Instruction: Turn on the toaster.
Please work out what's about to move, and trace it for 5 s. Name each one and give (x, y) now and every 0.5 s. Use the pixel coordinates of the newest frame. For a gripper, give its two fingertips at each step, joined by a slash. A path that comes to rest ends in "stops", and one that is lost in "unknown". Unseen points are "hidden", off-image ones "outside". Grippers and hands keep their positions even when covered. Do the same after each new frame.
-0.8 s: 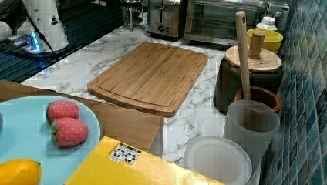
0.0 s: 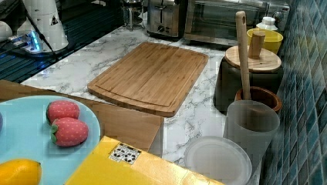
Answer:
toaster lever: (160, 8) (160, 8) (160, 8) (160, 8) (160, 8) (160, 8) (160, 11) (160, 15) (160, 19) (160, 21) (160, 22)
robot gripper: outside outside outside outside outside (159, 6)/(162, 7) (159, 9)/(162, 10) (159, 13)/(162, 13) (159, 17)/(162, 18) (159, 20)/(162, 20) (159, 20)/(162, 21)

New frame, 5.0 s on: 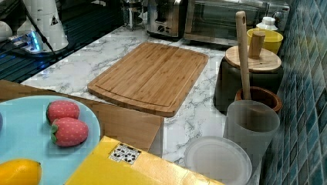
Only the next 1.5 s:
robot gripper: (159, 20)/(162, 21) (159, 20)/(162, 20) (159, 17)/(162, 18) (159, 11)/(162, 12)

